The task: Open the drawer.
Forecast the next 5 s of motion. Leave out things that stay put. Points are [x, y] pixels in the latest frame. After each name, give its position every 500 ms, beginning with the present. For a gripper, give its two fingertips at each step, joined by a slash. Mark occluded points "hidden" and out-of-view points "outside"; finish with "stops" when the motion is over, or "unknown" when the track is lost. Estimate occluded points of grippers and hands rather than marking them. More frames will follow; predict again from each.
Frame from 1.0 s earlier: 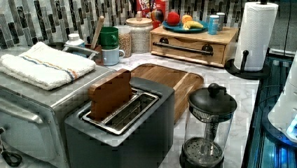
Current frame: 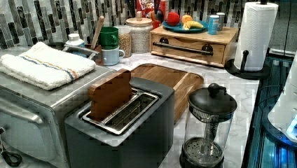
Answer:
robot gripper: [134, 17]/[155, 12] [148, 23]/[166, 18] [161, 23]/[175, 17] [169, 22]/[181, 17] [167, 26]/[179, 20] [166, 30]/[177, 24] [166, 39]/[176, 32] [168, 47]/[179, 40] [173, 54]/[184, 46] [172, 57]/[184, 49] [169, 57]/[183, 49]

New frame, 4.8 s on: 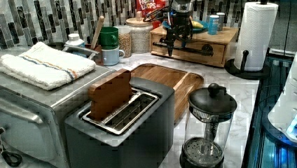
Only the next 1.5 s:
wooden drawer with black handle: [192, 45] [190, 47] [183, 52] [178, 56]
robot gripper: [170, 57]/[183, 48] [166, 59]/[181, 51] [156, 67]/[172, 58] [148, 73]/[165, 64]

